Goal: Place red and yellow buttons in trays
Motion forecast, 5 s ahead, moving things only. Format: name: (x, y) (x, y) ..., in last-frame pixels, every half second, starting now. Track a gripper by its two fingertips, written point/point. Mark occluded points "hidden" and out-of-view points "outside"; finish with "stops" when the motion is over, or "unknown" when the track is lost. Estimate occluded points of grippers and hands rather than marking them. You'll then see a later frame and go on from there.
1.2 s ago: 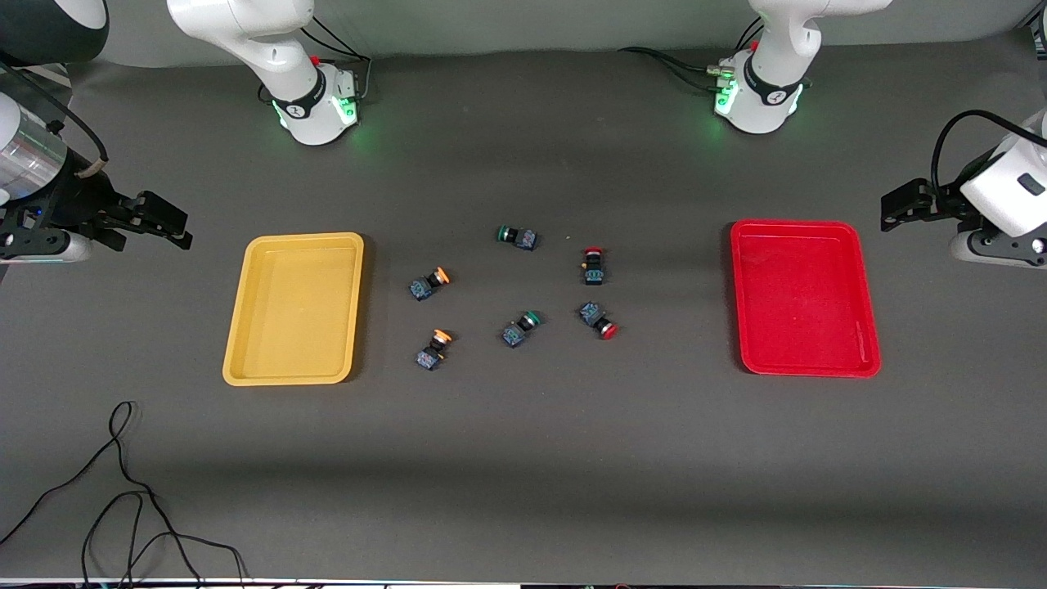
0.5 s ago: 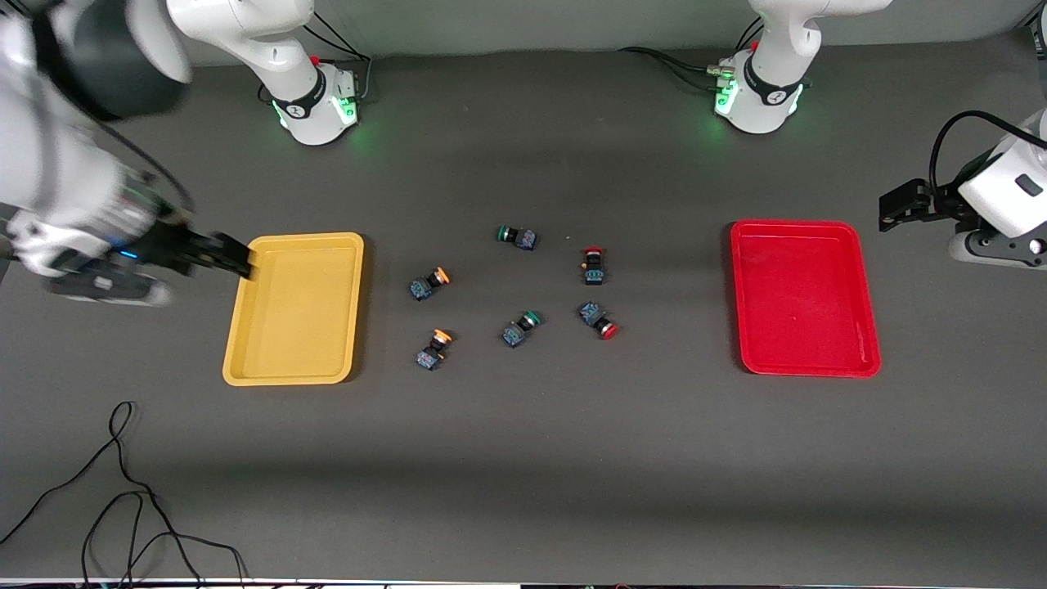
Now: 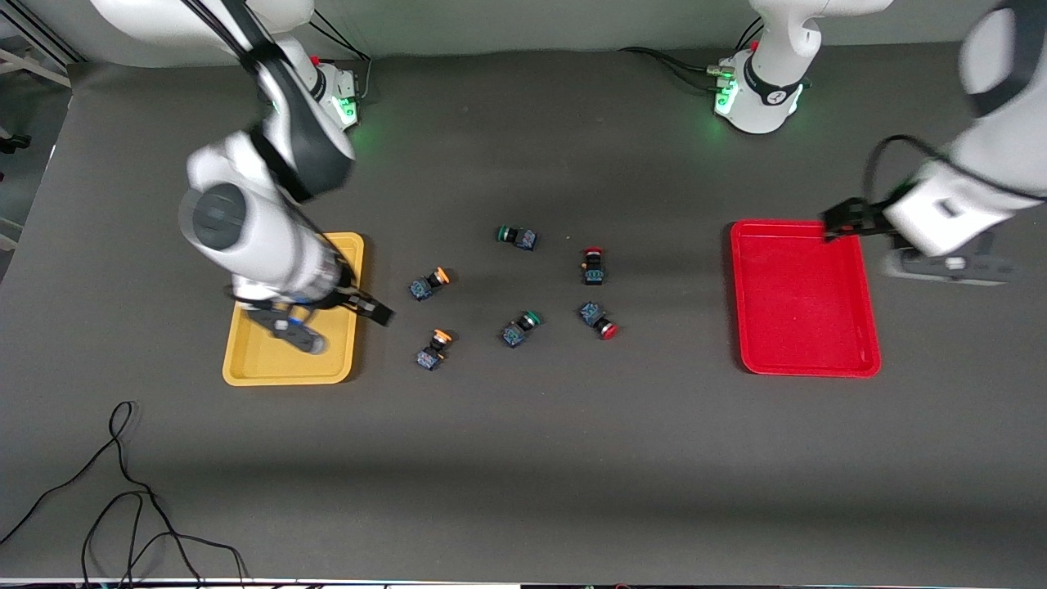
yellow push button: (429, 283) (429, 283) (428, 283) (412, 281) (344, 279) (293, 275) (298, 288) stops
yellow push button: (434, 349) (434, 349) (434, 349) (434, 349) (434, 349) (434, 349) (434, 349) (434, 349) (434, 349) (434, 349) (385, 348)
red push button: (592, 267) (592, 267) (592, 267) (592, 267) hidden hidden hidden hidden (784, 306) stops
robot's left gripper: (826, 238)/(889, 243) (644, 223)/(701, 221) (584, 232)/(634, 231) (573, 259)/(615, 257) (572, 264)/(611, 262) (586, 260)/(601, 259) (587, 264)/(603, 262) (697, 287)/(714, 283) (795, 304)/(811, 302) (780, 305)/(812, 303) (764, 308)/(812, 297)
robot's right gripper: (346, 296)/(387, 319) (400, 284)/(431, 310) (404, 269)/(432, 294) (416, 280)/(429, 291) (313, 280)/(329, 290) (283, 270)/(298, 279) (277, 283)/(310, 303) (357, 349)/(393, 372) (407, 351)/(437, 377) (420, 348)/(441, 367) (383, 347)/(398, 359)

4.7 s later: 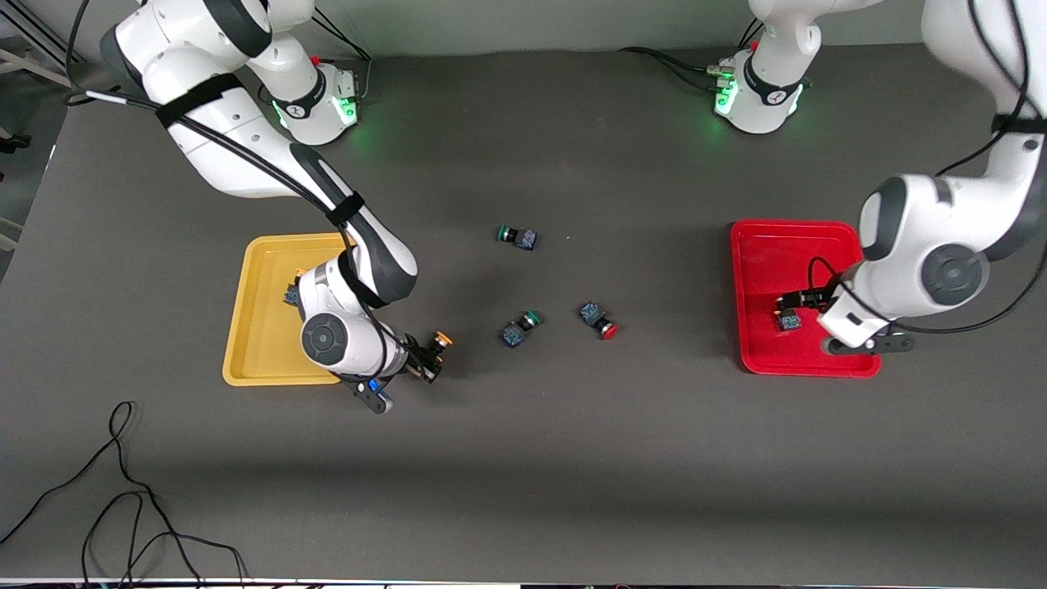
yellow push button: (434, 350) (354, 347) (305, 346) (317, 347) stops
red push button: (597, 319) (597, 319) (597, 319) hidden hidden hidden hidden hidden (678, 308) (840, 285) (821, 294)
robot's left gripper: (792, 303)/(840, 299) (713, 317)/(757, 298) (601, 328)/(632, 296) (593, 339)/(616, 312) (611, 340)/(614, 338) (609, 343)/(622, 331) (600, 342)/(622, 320) (605, 340)/(616, 329) (675, 312)/(691, 305) (838, 297)/(855, 296) (822, 302)/(855, 302)
robot's right gripper: (423, 353)/(436, 364) (317, 348)/(333, 358) (295, 343)/(315, 354) (237, 329)/(277, 351) (165, 303)/(216, 310) (138, 288)/(193, 289) (133, 276)/(190, 276) (142, 279)/(198, 279) (147, 280)/(205, 279) stops

